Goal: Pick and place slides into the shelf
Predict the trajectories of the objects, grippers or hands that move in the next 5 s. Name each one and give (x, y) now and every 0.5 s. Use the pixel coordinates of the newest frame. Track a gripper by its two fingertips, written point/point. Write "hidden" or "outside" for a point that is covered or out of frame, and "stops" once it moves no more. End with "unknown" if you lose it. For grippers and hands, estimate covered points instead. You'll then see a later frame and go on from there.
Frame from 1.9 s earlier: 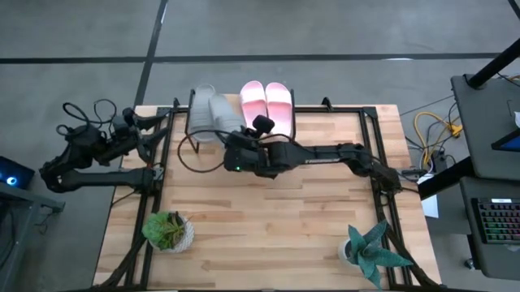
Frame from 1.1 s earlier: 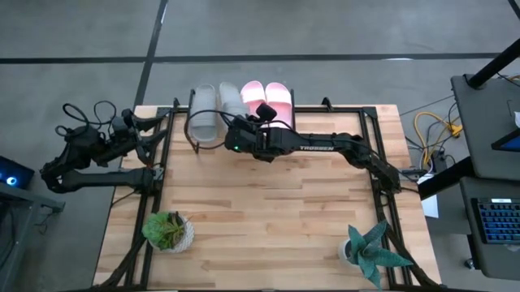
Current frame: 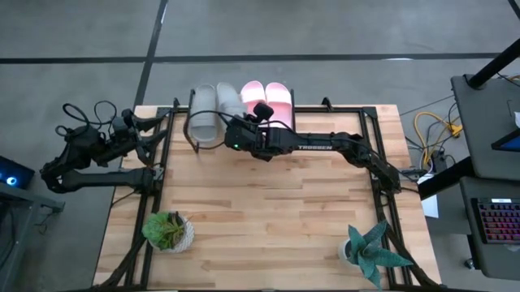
robot's left gripper: (165, 119)/(170, 129) (165, 119)/(170, 130) (165, 120)/(171, 130) (165, 120)/(171, 131) (166, 121)/(171, 131) (168, 125)/(172, 136) (184, 139)/(185, 151) (180, 146)/(179, 159) (191, 158)/(191, 159) (199, 155)/(199, 155) (203, 157)/(203, 158)
robot's right gripper: (244, 113)/(245, 113) (246, 116)/(246, 116) (244, 119)/(247, 114) (241, 125)/(246, 117) (240, 127)/(245, 118) (238, 129)/(243, 120) (222, 160)/(223, 148) (265, 186)/(266, 173) (288, 176)/(290, 164) (295, 163)/(298, 151) (294, 159)/(297, 149)

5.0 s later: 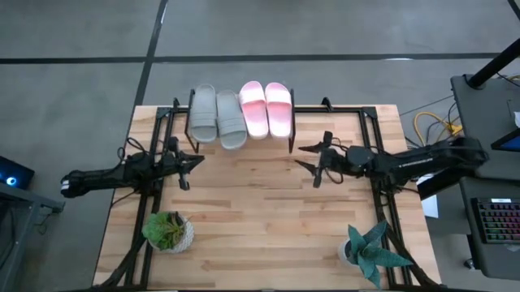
robot's left gripper: (203, 157)/(203, 158) (203, 157)/(203, 157) (203, 157)/(203, 157) (205, 163)/(205, 164) (205, 172)/(205, 173) (205, 177)/(205, 177) stops
robot's right gripper: (294, 159)/(297, 149) (308, 157)/(310, 151) (323, 155)/(323, 155) (328, 164)/(328, 164) (327, 168)/(327, 168) stops

